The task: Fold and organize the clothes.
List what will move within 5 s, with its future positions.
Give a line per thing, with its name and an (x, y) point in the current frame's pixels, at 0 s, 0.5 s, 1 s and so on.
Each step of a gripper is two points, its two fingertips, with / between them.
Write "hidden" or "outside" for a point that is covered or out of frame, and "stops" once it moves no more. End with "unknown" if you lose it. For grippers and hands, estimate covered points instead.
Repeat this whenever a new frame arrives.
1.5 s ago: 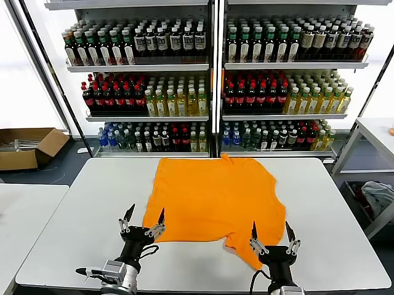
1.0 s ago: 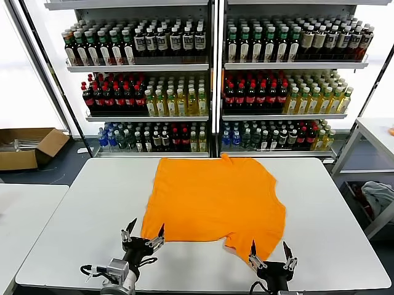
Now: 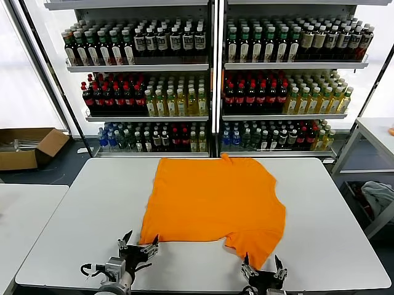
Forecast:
orange T-shirt: (215, 204) (215, 204) (214, 203) (214, 200) (214, 196) (214, 191) (214, 187) stops
robot's left gripper: (133, 231)/(158, 234) (138, 235)/(159, 238) (148, 237)/(155, 238) (152, 231)/(153, 231) (152, 214)/(153, 214) (154, 197)/(155, 197) (155, 190)/(156, 190) (155, 189)/(156, 189) (149, 191)/(158, 191) (141, 195)/(163, 196) (139, 200)/(162, 202)
robot's right gripper: (272, 261)/(244, 258) (268, 262)/(247, 260) (262, 259)/(257, 259) (262, 245)/(260, 245) (264, 221)/(263, 221) (260, 197)/(258, 197) (257, 188)/(256, 188) (258, 183)/(256, 183) (262, 181)/(250, 181) (279, 197)/(255, 196) (286, 210)/(264, 208)

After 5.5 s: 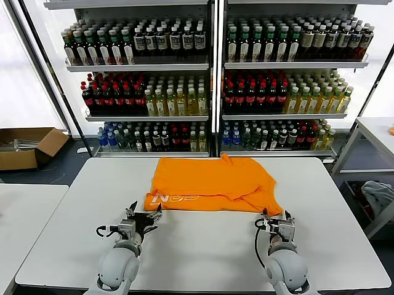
orange T-shirt: (213, 186) (213, 186) (213, 188) (212, 193) (211, 205) (214, 222) stops
robot's left gripper: (138, 201)/(161, 203) (143, 205)/(156, 206) (153, 211)/(154, 211) (146, 212)/(147, 212) (140, 226)/(141, 227) (140, 250)/(142, 251) (133, 240)/(151, 242) (126, 229)/(153, 232) (131, 221)/(157, 224) (137, 206)/(161, 210) (144, 189)/(166, 193)
robot's right gripper: (285, 214)/(265, 212) (280, 215)/(269, 214) (273, 217)/(271, 216) (274, 216)/(272, 216) (278, 243)/(276, 242) (292, 265)/(278, 263) (303, 256)/(274, 252) (296, 237)/(269, 235) (285, 219)/(260, 217) (283, 192)/(259, 188) (271, 176)/(249, 174)

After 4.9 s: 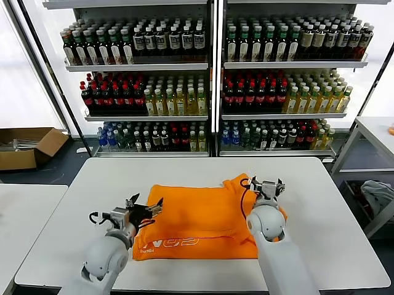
orange T-shirt: (214, 222) (214, 222) (214, 222) (214, 222) (214, 223) (214, 224) (215, 223) (215, 228) (217, 237) stops
robot's left gripper: (142, 192)/(164, 196) (147, 181)/(167, 184) (148, 183)/(168, 186) (152, 187)/(165, 189) (160, 192)/(163, 193) (159, 193)/(160, 193) (157, 187)/(159, 187) (157, 195)/(158, 195) (157, 216)/(159, 216) (157, 224)/(160, 224) (147, 216)/(164, 220)
robot's right gripper: (274, 177)/(252, 175) (262, 177)/(241, 175) (257, 181)/(237, 179) (255, 185)/(240, 184) (252, 188)/(249, 188) (252, 188)/(250, 188) (258, 178)/(256, 177) (264, 194)/(262, 194) (267, 221)/(265, 220) (268, 232)/(266, 231) (282, 224)/(265, 221)

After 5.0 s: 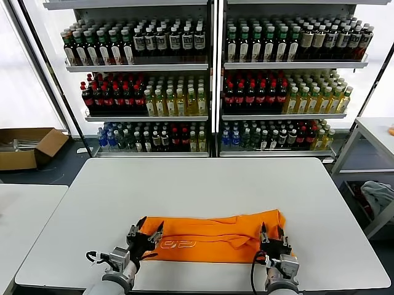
orange T-shirt: (215, 239) (214, 239) (213, 239) (213, 239) (182, 235) (151, 231) (128, 228) (141, 230) (149, 233) stops
robot's left gripper: (147, 216)/(164, 220) (134, 217)/(159, 220) (132, 232)/(157, 232) (139, 238)/(152, 237) (134, 229)/(135, 229) (62, 203)/(64, 203) (84, 200)/(86, 200) (142, 210)/(144, 211) (165, 218)/(167, 219) (172, 227)/(185, 230) (176, 213)/(197, 213)
robot's right gripper: (282, 224)/(265, 221) (299, 217)/(271, 211) (298, 218)/(269, 212) (298, 217)/(269, 211) (300, 216)/(271, 209) (299, 215)/(270, 208) (302, 220)/(273, 213) (301, 223)/(273, 216) (299, 227)/(271, 219) (297, 229)/(269, 221) (295, 229)/(267, 221)

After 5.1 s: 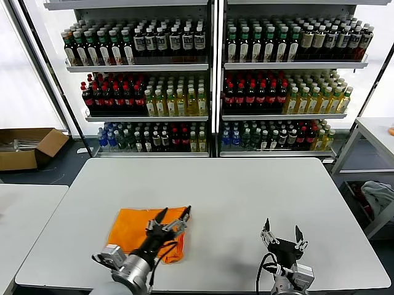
orange T-shirt: (149, 234) (149, 234) (149, 234) (140, 231) (124, 228) (109, 224) (115, 224) (127, 225) (139, 227) (152, 232) (162, 235)
robot's left gripper: (167, 208)/(189, 207) (111, 208)/(136, 207) (105, 218)/(130, 219) (111, 224)/(133, 225) (119, 226)/(128, 226) (97, 216)/(99, 215) (39, 178)/(42, 178) (127, 215)/(129, 216) (163, 212)/(169, 214) (159, 196)/(178, 198) (128, 198)/(154, 199)
robot's right gripper: (294, 228)/(266, 221) (292, 225)/(264, 219) (291, 226)/(264, 220) (290, 227)/(262, 221) (290, 226)/(262, 219) (292, 223)/(264, 217) (290, 224)/(263, 218) (292, 229)/(264, 223) (289, 232)/(261, 226) (274, 232)/(248, 226) (236, 229)/(211, 226)

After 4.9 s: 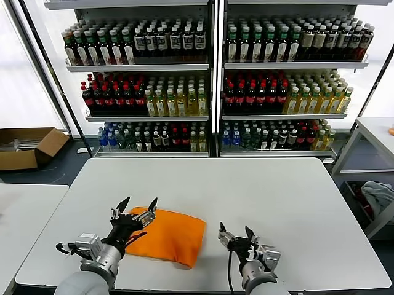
orange T-shirt: (162, 235) (162, 235) (162, 235) (168, 233) (189, 230) (200, 228) (207, 227) stops
robot's left gripper: (132, 197)/(158, 198) (119, 202)/(145, 202) (115, 204)/(142, 203) (115, 205)/(142, 204) (119, 205)/(146, 204) (121, 206)/(148, 205) (123, 207)/(150, 206) (126, 207)/(152, 206) (126, 207)/(152, 206) stops
robot's right gripper: (243, 229)/(219, 225) (215, 235)/(191, 235) (202, 242)/(182, 243) (201, 237)/(196, 237) (226, 225)/(224, 225) (251, 216)/(237, 216) (242, 229)/(217, 229) (239, 238)/(215, 237) (251, 244)/(225, 244) (249, 237)/(223, 238) (240, 237)/(215, 236)

